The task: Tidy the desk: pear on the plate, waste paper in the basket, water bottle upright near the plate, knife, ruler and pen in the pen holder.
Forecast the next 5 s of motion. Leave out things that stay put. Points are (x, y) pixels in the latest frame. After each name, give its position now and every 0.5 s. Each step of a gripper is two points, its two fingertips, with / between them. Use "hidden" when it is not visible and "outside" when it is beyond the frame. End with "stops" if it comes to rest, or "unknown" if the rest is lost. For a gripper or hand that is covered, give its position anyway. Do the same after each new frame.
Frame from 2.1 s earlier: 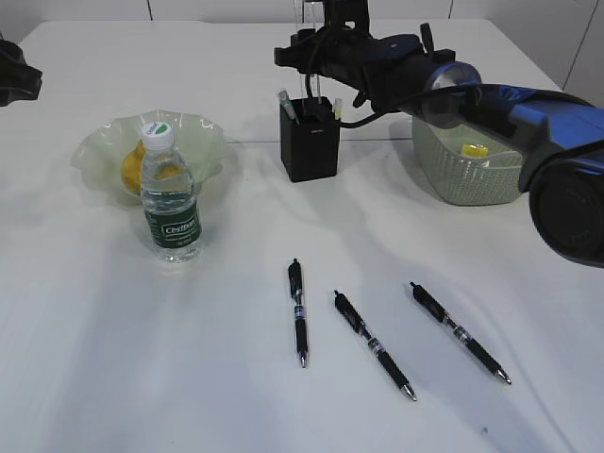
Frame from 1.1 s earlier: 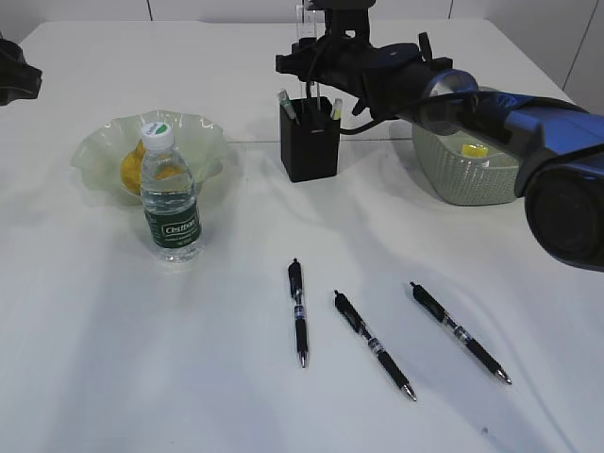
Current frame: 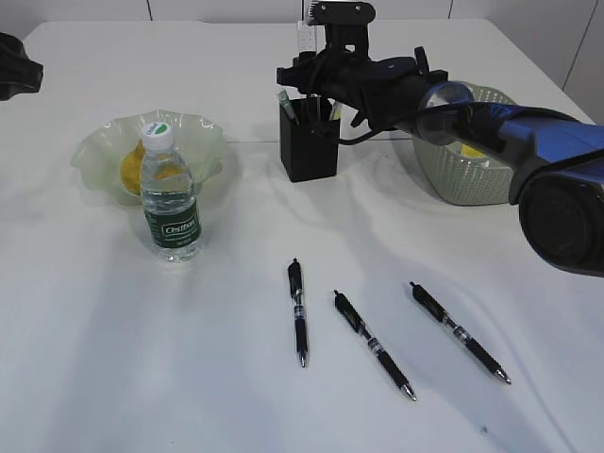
clear plastic ruler: (309, 80) (312, 115) stops
robot's right gripper: (296, 67)/(315, 66) (295, 68)/(315, 67) (294, 56)/(313, 55) (299, 50)/(318, 53) (303, 49)/(322, 52) (289, 54)/(307, 53) (287, 51)/(305, 55) (286, 49)/(302, 57) (291, 59)/(304, 71) (281, 98)/(295, 108) (282, 94)/(296, 103)

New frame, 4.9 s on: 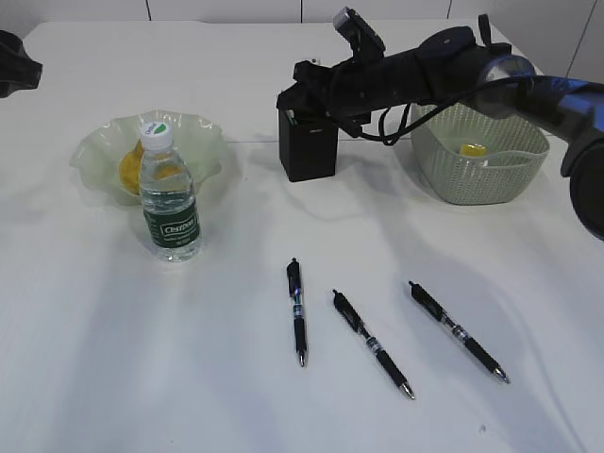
robot's right gripper: (282, 102)/(296, 111) (284, 77)/(299, 84) (289, 75)/(305, 80) (303, 96)/(320, 99) (329, 104)/(346, 104) (353, 112)/(371, 110) (363, 88)/(383, 85) (378, 123)/(399, 118) (406, 166)/(427, 159) (431, 228)/(453, 220) (434, 267)/(454, 257)

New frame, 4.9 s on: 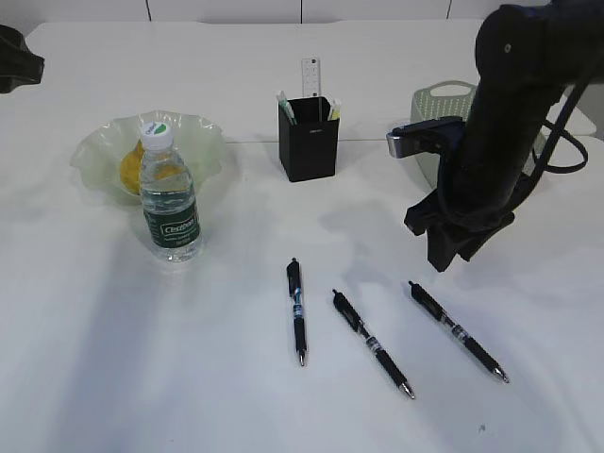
robot's right gripper: (437, 265)/(458, 256) (434, 266)/(453, 256) (435, 268)/(455, 257) (440, 275)/(460, 264) (433, 285)/(455, 273) (425, 297)/(448, 287) (409, 301)/(431, 288) (415, 299)/(437, 286) (419, 307)/(441, 293) stops

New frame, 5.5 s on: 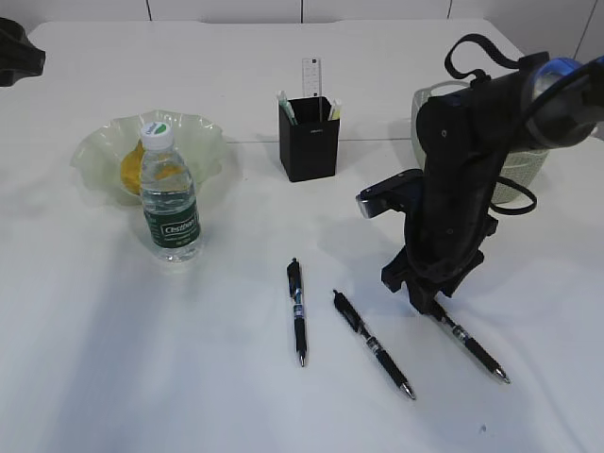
black pen: (460, 332) (460, 332) (460, 332) (460, 332) (460, 332) (444, 320) (429, 309) (412, 253) (386, 192) (368, 149) (353, 106)
robot's right gripper: (420, 307)/(441, 293) (420, 308)/(441, 294) (420, 313)/(440, 299) (428, 318)/(449, 304) (429, 313)/(438, 307) (428, 313)/(434, 309) (404, 289)/(411, 286) (388, 233)/(395, 230) (365, 175)/(372, 173) (351, 125)/(358, 122) (337, 80)/(345, 77)

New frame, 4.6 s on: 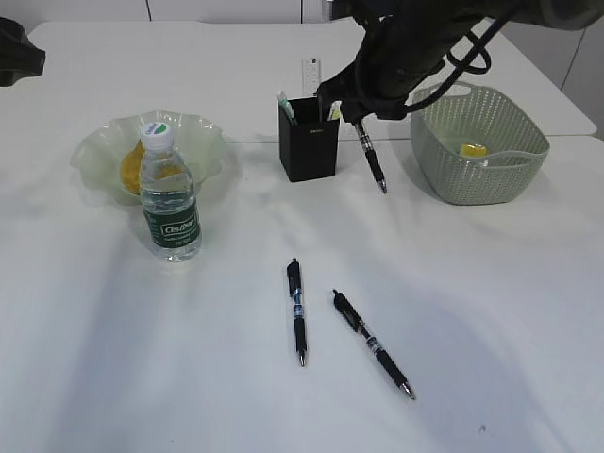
black pen: (365, 142) (350, 97) (338, 76) (327, 56) (319, 49) (313, 54) (311, 71) (311, 79) (311, 84) (307, 103) (302, 124)
robot's right gripper: (348, 115)/(355, 113) (335, 68)/(342, 65) (325, 28)/(332, 25) (318, 23)/(325, 20) (310, 21)/(317, 18) (307, 25)/(314, 23) (306, 41)/(313, 39) (305, 50)/(312, 48) (305, 60)/(311, 58) (304, 68)/(312, 65) (302, 77)/(316, 73)

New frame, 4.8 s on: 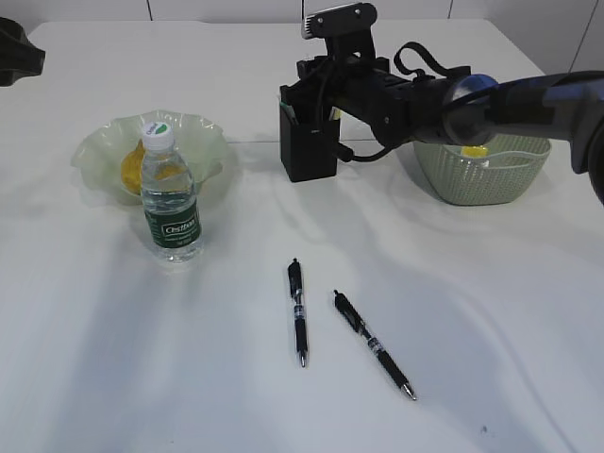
robot's right gripper: (302, 71)/(315, 67) (302, 59)/(317, 55) (312, 49)/(328, 45) (336, 69)/(352, 64) (358, 75)/(375, 70) (372, 119)/(390, 114) (340, 131)/(358, 126) (356, 211)/(374, 205) (344, 261)/(362, 254) (338, 281)/(356, 273) (343, 296)/(367, 284)

